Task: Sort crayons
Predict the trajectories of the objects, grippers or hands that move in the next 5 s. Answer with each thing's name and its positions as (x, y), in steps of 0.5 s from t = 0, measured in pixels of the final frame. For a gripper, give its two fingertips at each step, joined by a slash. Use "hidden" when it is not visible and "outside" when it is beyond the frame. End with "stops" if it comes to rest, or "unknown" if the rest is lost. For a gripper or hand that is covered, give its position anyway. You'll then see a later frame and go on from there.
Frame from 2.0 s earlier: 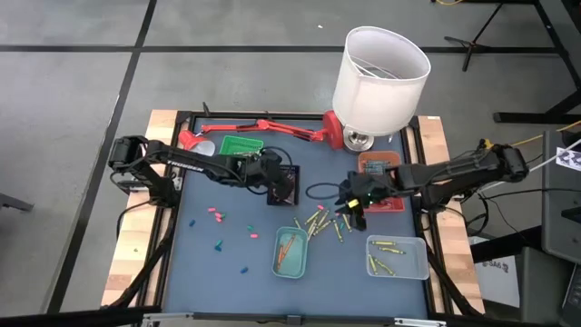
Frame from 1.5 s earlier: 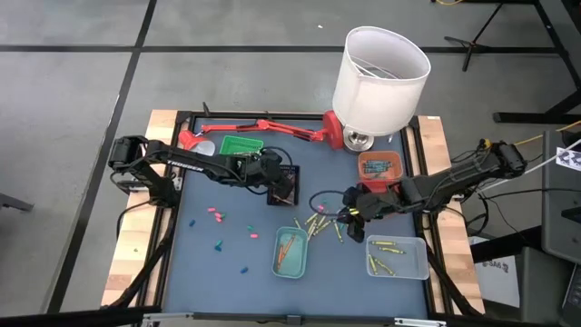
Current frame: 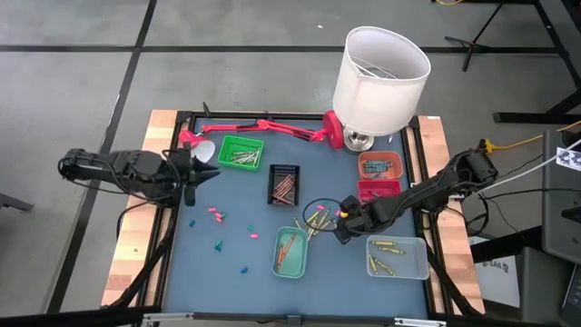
robot's left gripper: (220, 169)/(221, 172) (218, 176)/(218, 179) (224, 181)/(224, 184) (229, 178)/(229, 181) stops
robot's right gripper: (346, 225)/(351, 221) (345, 225)/(350, 222) (345, 225)/(350, 221) (345, 224)/(350, 221) (347, 225)/(352, 221) (347, 226)/(352, 222) (349, 224)/(350, 224) (351, 227)/(352, 227) (370, 255)/(370, 253) (394, 255)/(394, 253) (394, 257)/(394, 251)

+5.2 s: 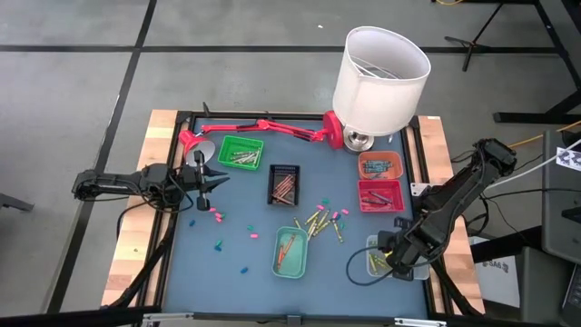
robot's right gripper: (393, 258)/(394, 251) (384, 266)/(384, 259) (343, 245)/(342, 238) (330, 231)/(331, 225) (335, 230)/(337, 224) (335, 230)/(336, 225) (336, 231)/(336, 230) (337, 240)/(338, 239) (363, 247)/(363, 245) (385, 248)/(385, 246) (388, 247)/(388, 245)

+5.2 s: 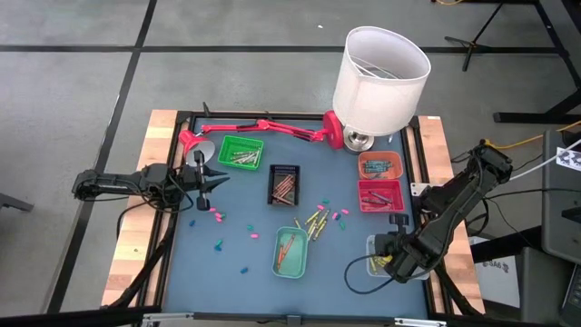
robot's right gripper: (388, 247)/(388, 245) (386, 250)/(386, 240) (344, 245)/(341, 235) (320, 235)/(317, 227) (317, 240)/(313, 233) (314, 238)/(310, 231) (318, 237)/(313, 230) (320, 235)/(315, 228) (317, 235)/(313, 228) (319, 229)/(315, 222) (320, 231)/(316, 224)

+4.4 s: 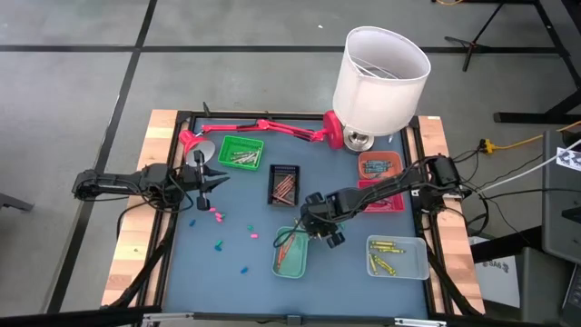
yellow crayon: hidden hidden hidden (330, 239) (335, 243) (339, 248) stops
robot's right gripper: (318, 229)/(315, 221) (320, 231)/(316, 224) (319, 231)/(316, 225) (318, 228)/(317, 228) (326, 224)/(326, 224) (352, 206)/(351, 205) (371, 186)/(371, 185) (378, 169)/(379, 168) (377, 168)/(377, 167) (377, 168)/(377, 167) (356, 175)/(356, 174)

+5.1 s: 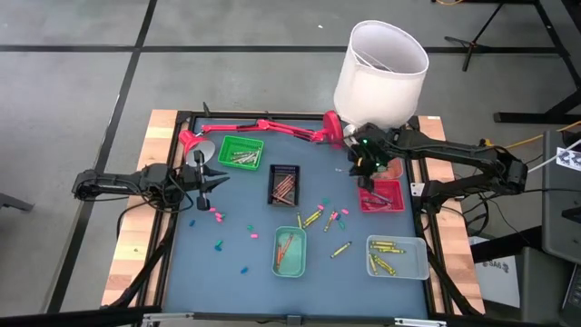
green crayon: (345, 171) (317, 169) (282, 162) (246, 155) (242, 148) (241, 151) stops
robot's right gripper: (351, 174)/(351, 173) (319, 172)/(319, 171) (288, 168)/(288, 167) (250, 158)/(250, 157) (248, 146)/(248, 145) (248, 148)/(249, 144) (251, 150)/(253, 144) (291, 192)/(290, 185) (334, 240)/(331, 234) (331, 232)/(327, 225) (329, 229)/(326, 223)

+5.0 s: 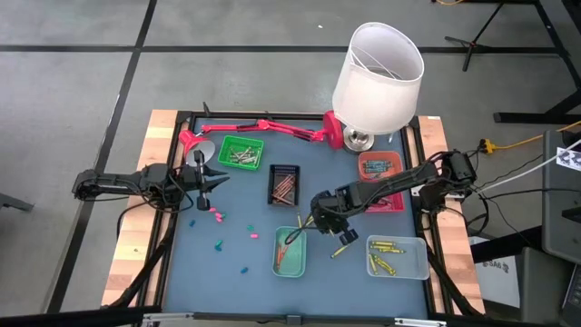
robot's right gripper: (329, 229)/(326, 223) (330, 229)/(327, 224) (328, 229)/(325, 224) (327, 228)/(326, 226) (325, 226)/(324, 224) (333, 227)/(333, 226) (355, 250)/(354, 249) (377, 253)/(376, 252) (378, 253)/(377, 249) (376, 255)/(374, 246) (353, 260)/(350, 251)

